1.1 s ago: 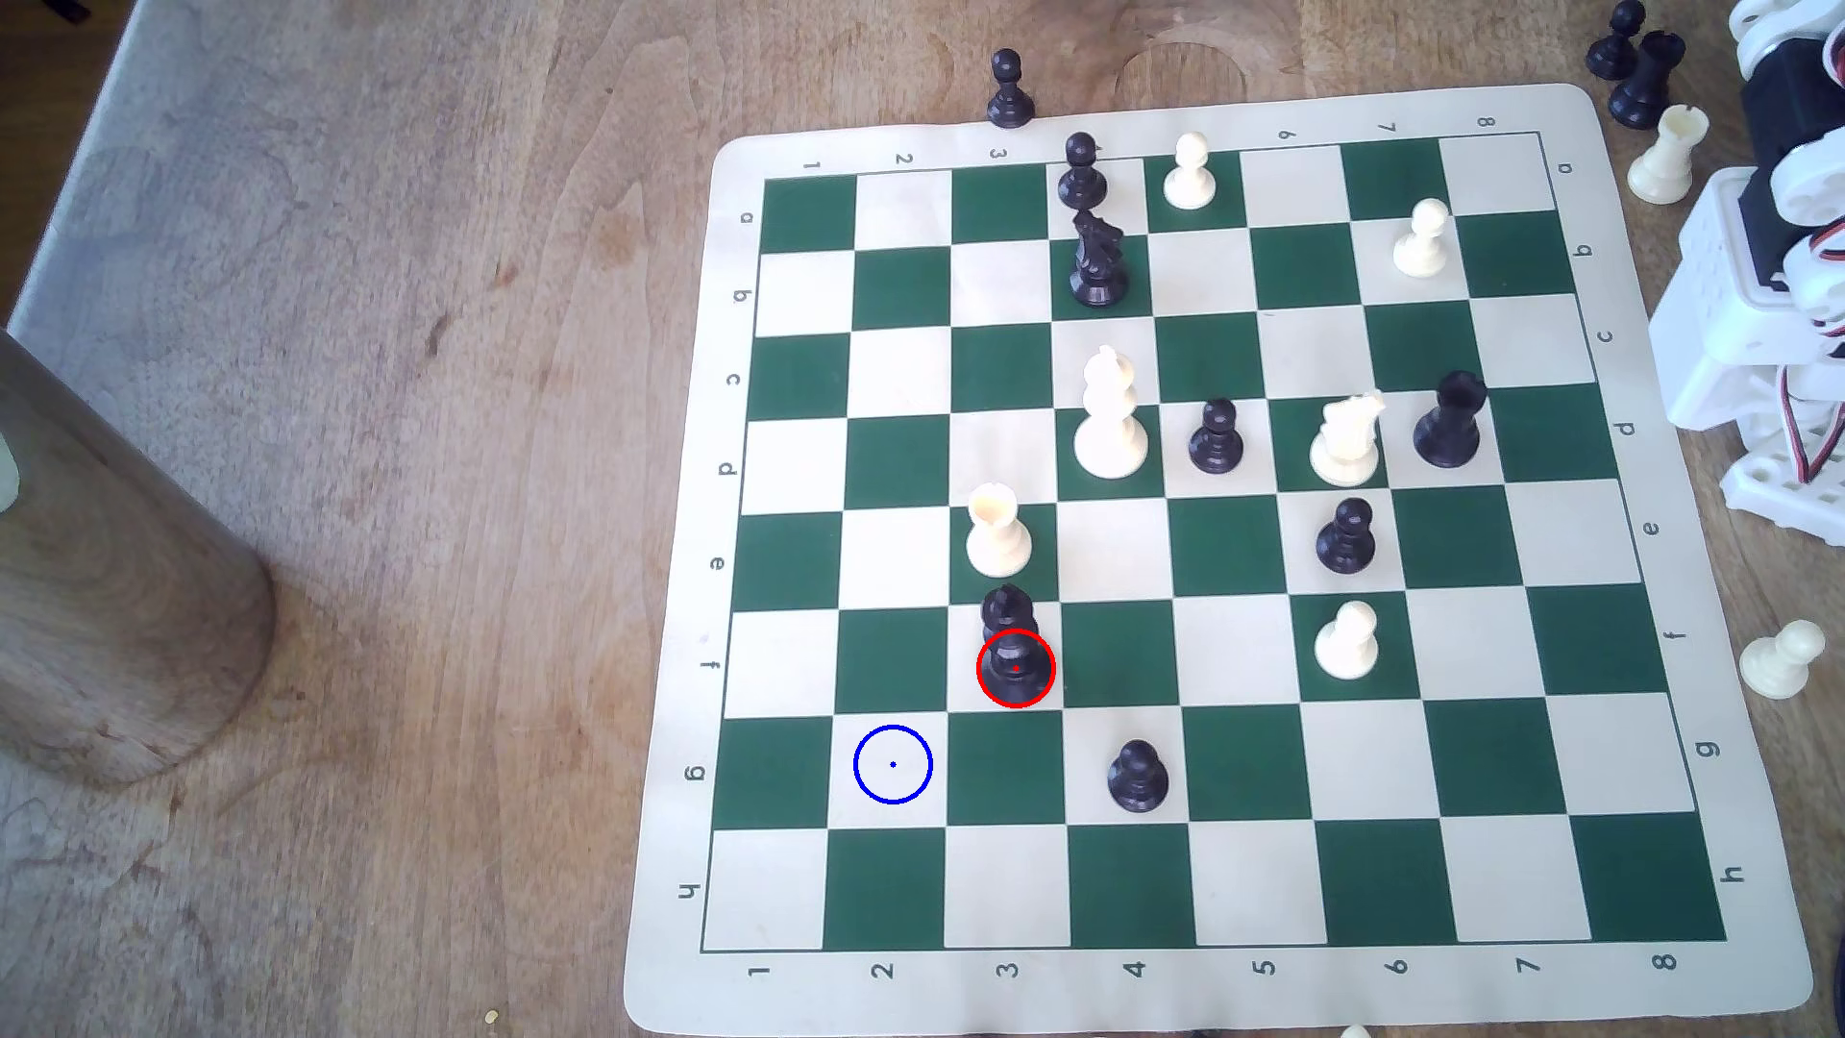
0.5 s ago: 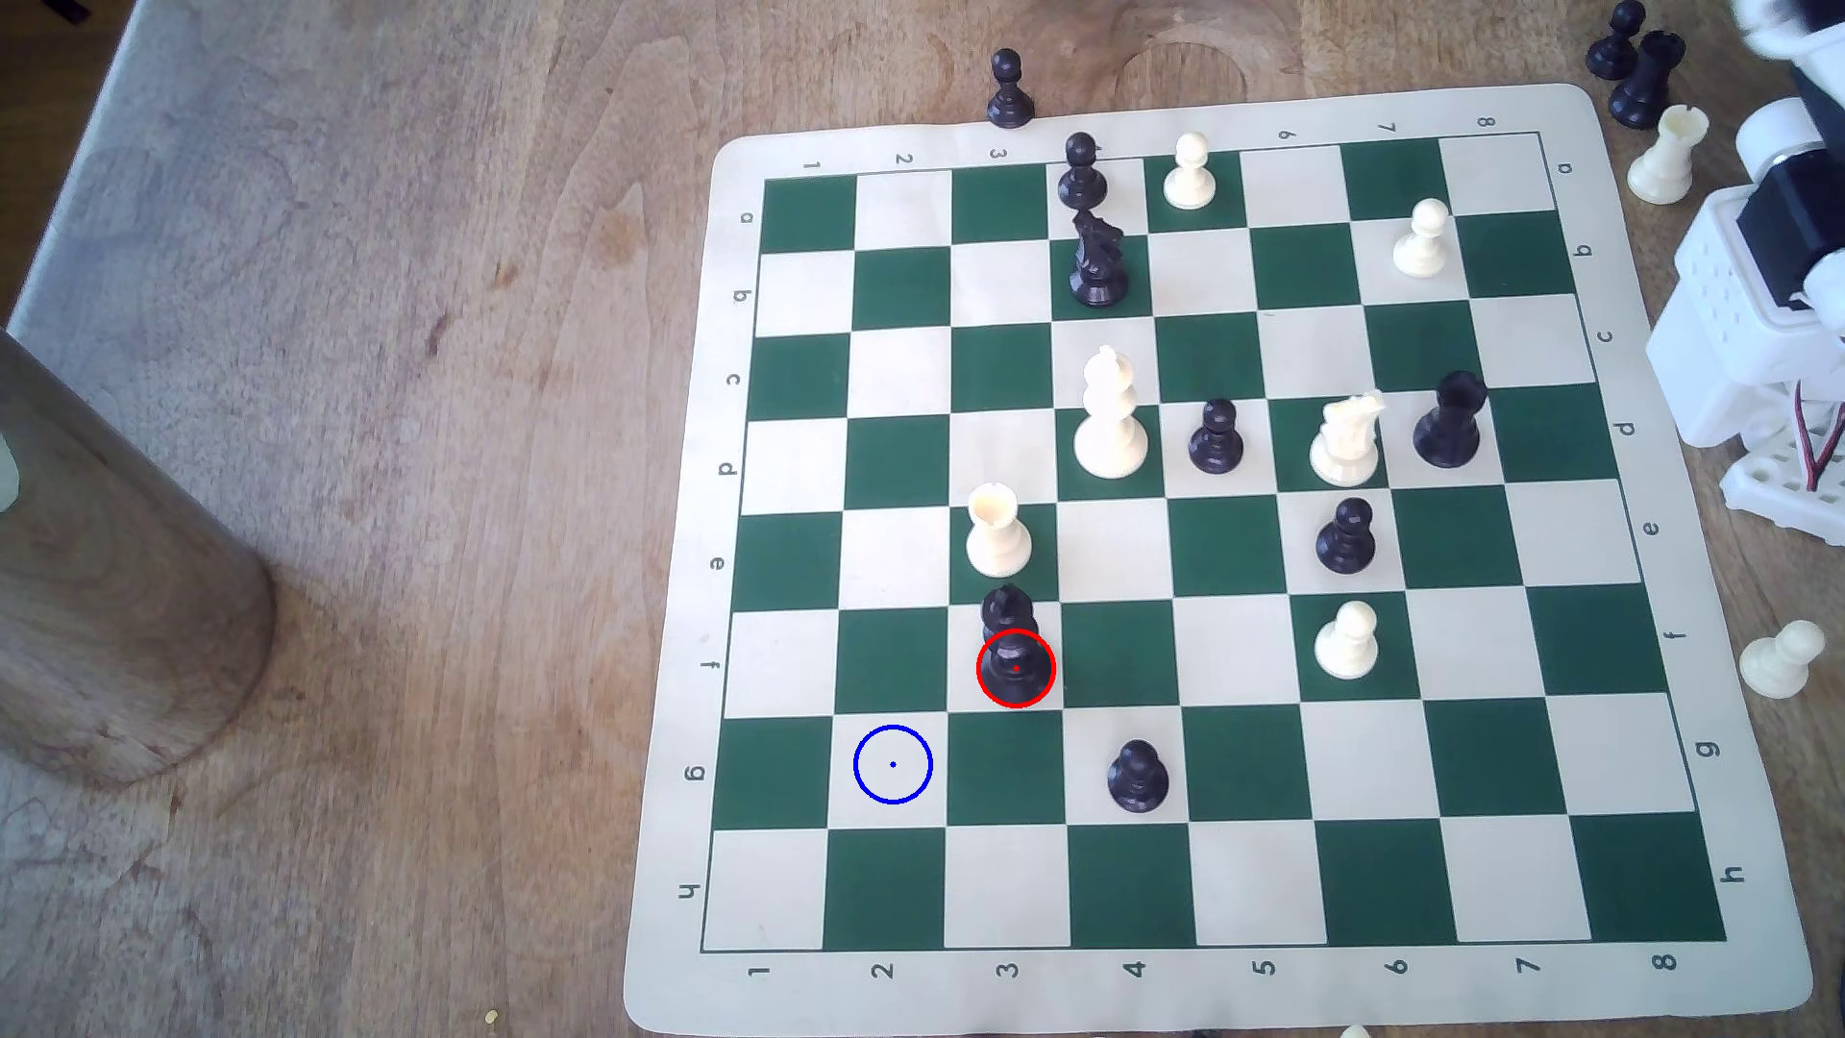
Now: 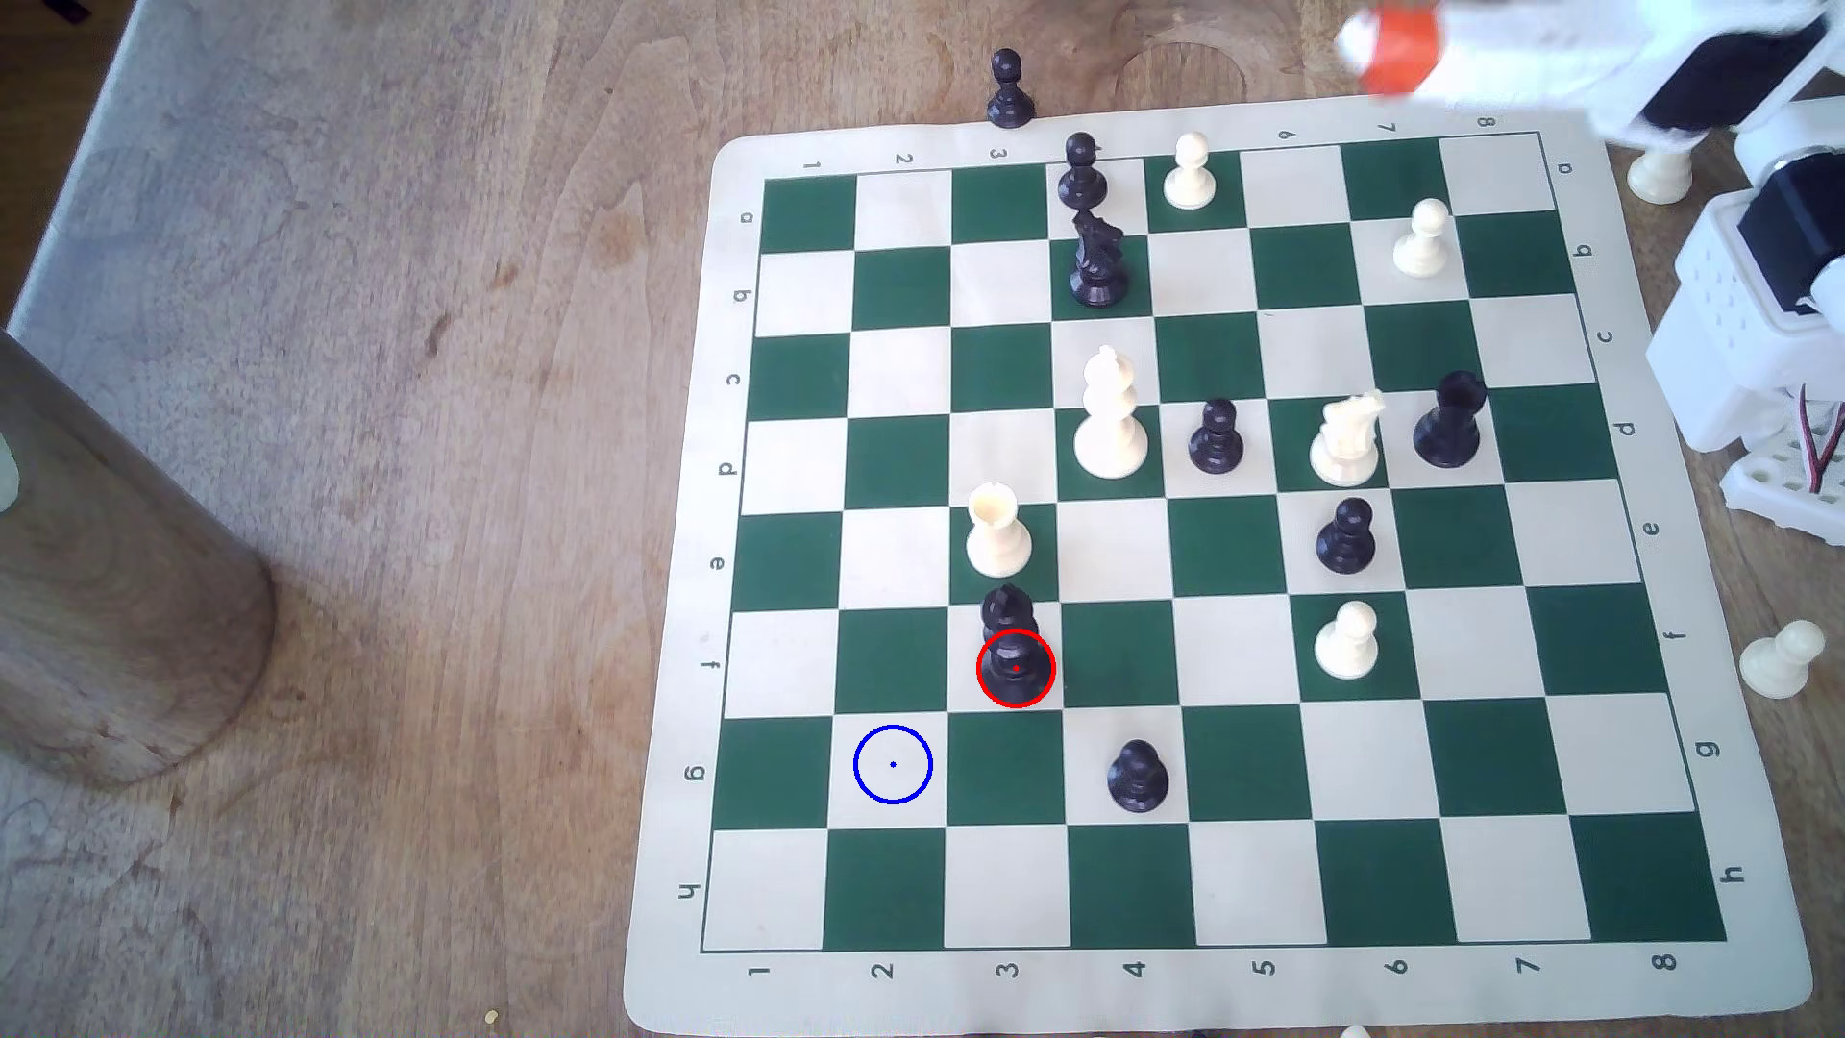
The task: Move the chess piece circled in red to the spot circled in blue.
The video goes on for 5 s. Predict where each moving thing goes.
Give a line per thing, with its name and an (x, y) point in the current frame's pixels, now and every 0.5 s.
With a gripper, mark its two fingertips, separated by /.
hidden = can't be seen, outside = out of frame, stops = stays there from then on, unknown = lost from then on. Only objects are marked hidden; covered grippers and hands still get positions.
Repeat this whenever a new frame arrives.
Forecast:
black chess king: (1012, 646) (1012, 646) (1012, 646) (1012, 646) (1012, 646) (1012, 646) (993, 647) (970, 639) (964, 615) (918, 683) (900, 721)
gripper: (1274, 74)/(1259, 23) (1098, 287)/(1077, 195) (1061, 502)/(1058, 440) (1045, 601)/(1041, 533) (1011, 616)/(1012, 539) (1009, 655)/(1008, 589) (997, 664)/(997, 624) (1002, 670)/(1002, 650) (1013, 616)/(1010, 594) (973, 707)/(968, 685) (946, 739)/(941, 717)

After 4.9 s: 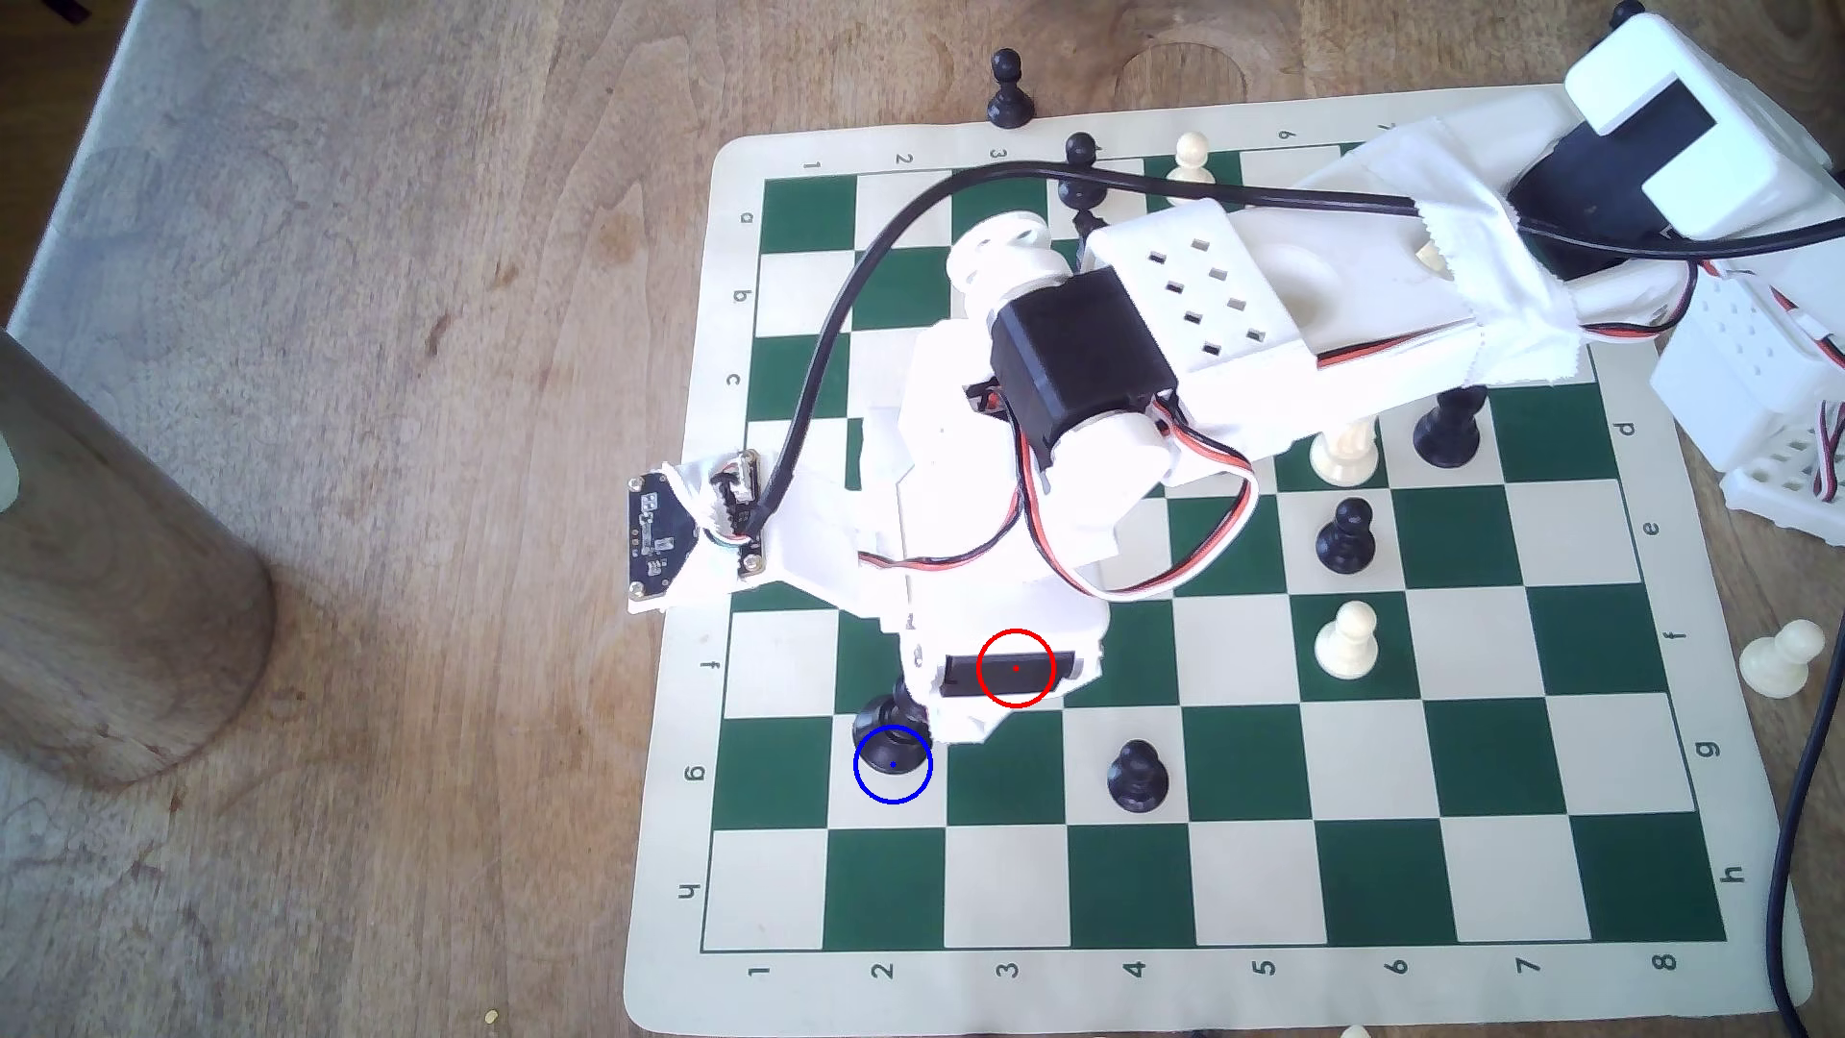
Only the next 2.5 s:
black chess king: (899, 718) (902, 732) (904, 747) (905, 753) stops
gripper: (947, 739)/(941, 717) (973, 746)/(968, 724) (962, 772)/(957, 750) (956, 775)/(951, 753) (949, 787)/(941, 748) (993, 774)/(974, 684)

